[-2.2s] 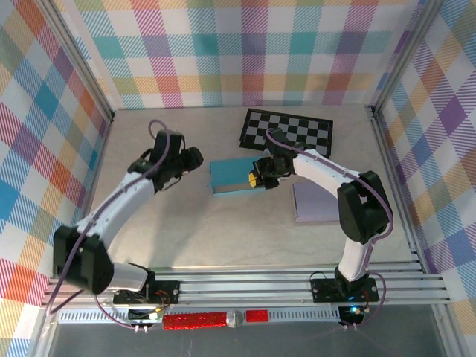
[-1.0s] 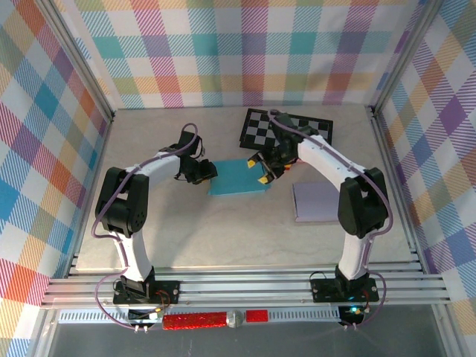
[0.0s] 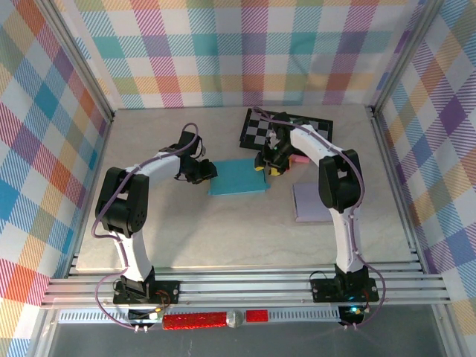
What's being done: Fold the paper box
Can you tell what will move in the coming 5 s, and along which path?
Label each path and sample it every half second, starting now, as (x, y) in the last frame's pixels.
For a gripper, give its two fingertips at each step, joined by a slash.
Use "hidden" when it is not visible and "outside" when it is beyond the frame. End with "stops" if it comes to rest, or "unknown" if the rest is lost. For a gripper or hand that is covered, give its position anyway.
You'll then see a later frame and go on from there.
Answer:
light blue paper box: (237, 177) (237, 178) (239, 199) (240, 200) (240, 202) (241, 201) (241, 201) (238, 200) (236, 198) (233, 196) (233, 192)
robot's left gripper: (209, 178)/(215, 176) (209, 179)/(214, 177) (210, 200)/(215, 198) (211, 202)/(216, 200) (211, 203)/(216, 202) (213, 203)/(214, 202) (215, 202)/(215, 202) (209, 201)/(209, 201) (207, 201)/(207, 201) (205, 201)/(205, 201) (201, 199)/(203, 198)
robot's right gripper: (257, 170)/(268, 174) (255, 175)/(262, 176) (260, 194)/(267, 195) (261, 197)/(265, 198) (261, 197)/(267, 198) (261, 197)/(266, 198) (262, 190)/(276, 194) (257, 191)/(271, 196) (249, 187)/(262, 195) (243, 184)/(254, 193) (239, 186)/(245, 191)

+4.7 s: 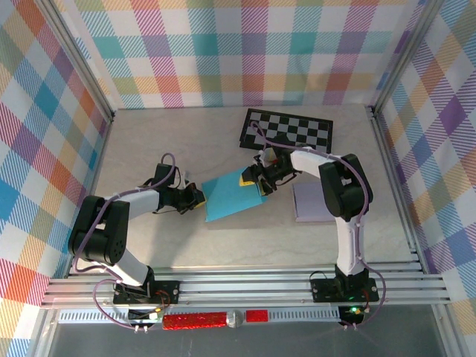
robot's left gripper: (205, 201)/(205, 201) (198, 181)/(204, 179) (229, 185)/(237, 194) (224, 191)/(230, 205) (222, 186)/(229, 201) (223, 192)/(230, 209) (226, 192)/(231, 205) (231, 191)/(235, 201) (230, 188)/(235, 197) stops
robot's right gripper: (240, 185)/(248, 193) (239, 185)/(244, 190) (246, 178)/(249, 184) (248, 180)/(251, 187) (250, 186)/(253, 194) (250, 189)/(254, 196) (250, 191)/(255, 201) (253, 186)/(261, 202) (277, 165)/(285, 177) (255, 184)/(267, 192) (257, 186)/(266, 191)

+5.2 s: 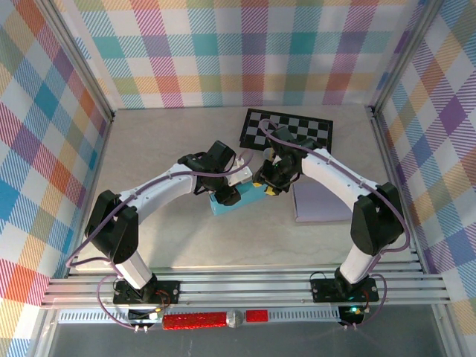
robot's left gripper: (230, 187)/(235, 198) (230, 191)/(234, 198) (228, 197)/(230, 205) (227, 197)/(230, 205) (227, 197)/(230, 205) (227, 197)/(230, 205) (227, 197)/(230, 204) (228, 196)/(231, 202) (225, 188)/(231, 198) (222, 185)/(232, 196) (218, 171)/(233, 181)
robot's right gripper: (257, 186)/(265, 191) (272, 167)/(283, 171) (272, 175)/(280, 172) (266, 182)/(274, 179) (263, 183)/(268, 181) stops

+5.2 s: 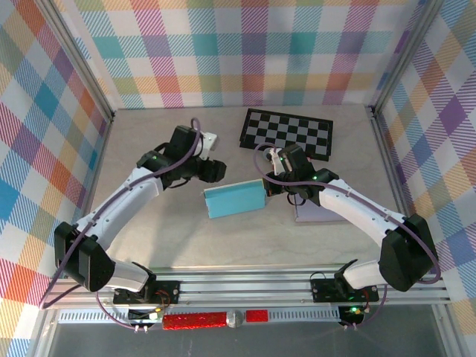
robot's left gripper: (207, 165)/(222, 170) (190, 184)/(200, 185) (198, 190)/(205, 191) (200, 191)/(204, 192) (201, 191)/(204, 192) (204, 190)/(204, 190) (204, 189)/(204, 189) (205, 190)/(205, 190) (205, 190)/(205, 190) stops

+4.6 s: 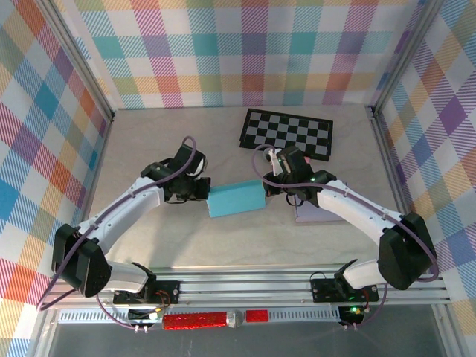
robot's right gripper: (264, 182)/(265, 182) (263, 190)/(273, 189) (268, 174)/(277, 190) (267, 179)/(270, 194) (267, 186)/(269, 196) (266, 188)/(269, 196) (266, 188)/(269, 196) (266, 187)/(269, 195) (266, 187)/(271, 197) (268, 188)/(273, 198) (269, 193)/(273, 201)

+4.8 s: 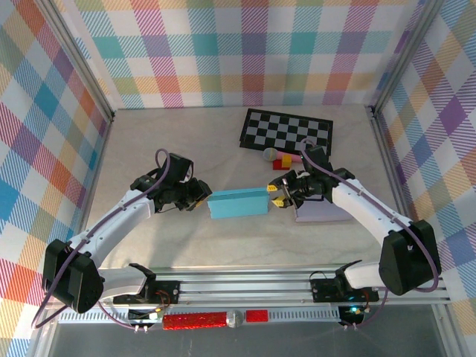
robot's left gripper: (202, 200)/(208, 195) (202, 201)/(208, 196) (205, 199)/(208, 196) (206, 196)/(208, 195) (209, 198)/(210, 197) (211, 208)/(214, 207) (206, 232)/(209, 231) (203, 221)/(211, 217) (179, 184)/(202, 171) (141, 182)/(167, 169) (147, 181)/(174, 174)
robot's right gripper: (268, 190)/(273, 200) (269, 197)/(274, 205) (269, 197)/(274, 204) (269, 194)/(275, 203) (270, 184)/(275, 203) (267, 196)/(275, 215) (269, 205)/(279, 220) (272, 194)/(285, 207) (305, 170)/(332, 180) (322, 189)/(350, 192) (321, 178)/(347, 181)

